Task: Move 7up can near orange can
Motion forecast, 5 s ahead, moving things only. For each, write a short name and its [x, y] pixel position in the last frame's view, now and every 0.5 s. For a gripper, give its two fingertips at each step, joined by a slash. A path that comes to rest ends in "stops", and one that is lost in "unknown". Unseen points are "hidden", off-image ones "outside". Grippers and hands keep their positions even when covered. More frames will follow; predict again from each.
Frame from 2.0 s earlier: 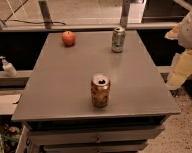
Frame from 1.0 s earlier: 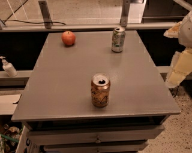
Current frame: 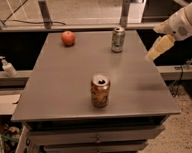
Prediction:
silver-green 7up can: [118, 40] [118, 40] [118, 40] [118, 40] [118, 40] [118, 40] [118, 40] [118, 40] [118, 41] [122, 38] [125, 34]
robot gripper with yellow fingers: [148, 59]/[154, 29] [147, 60]/[153, 29] [140, 60]/[148, 32] [132, 59]/[142, 34] [125, 55]/[138, 35] [119, 51]/[134, 35] [114, 48]/[129, 35] [112, 45]/[124, 35] [114, 43]/[119, 37] [118, 41]/[123, 35] [122, 37]/[126, 30]

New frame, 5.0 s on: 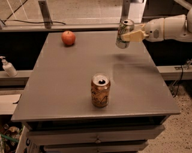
silver-green 7up can: [125, 34] [127, 42] [128, 50] [128, 56] [128, 60] [127, 66] [122, 75] [117, 82] [115, 85] [116, 86] [117, 86]
orange soda can: [100, 90] [100, 90] [100, 90] [100, 90] [100, 90] [100, 90] [100, 90] [98, 91] [97, 91] stops
robot gripper with yellow fingers: [122, 37]/[126, 30] [125, 47]/[128, 38] [127, 56]/[129, 46] [127, 62]/[129, 51] [128, 66]/[129, 55] [128, 74]/[128, 61] [123, 83]/[122, 69] [118, 90]/[117, 76] [117, 93]/[116, 78] [118, 94]/[117, 79] [121, 95]/[118, 79]

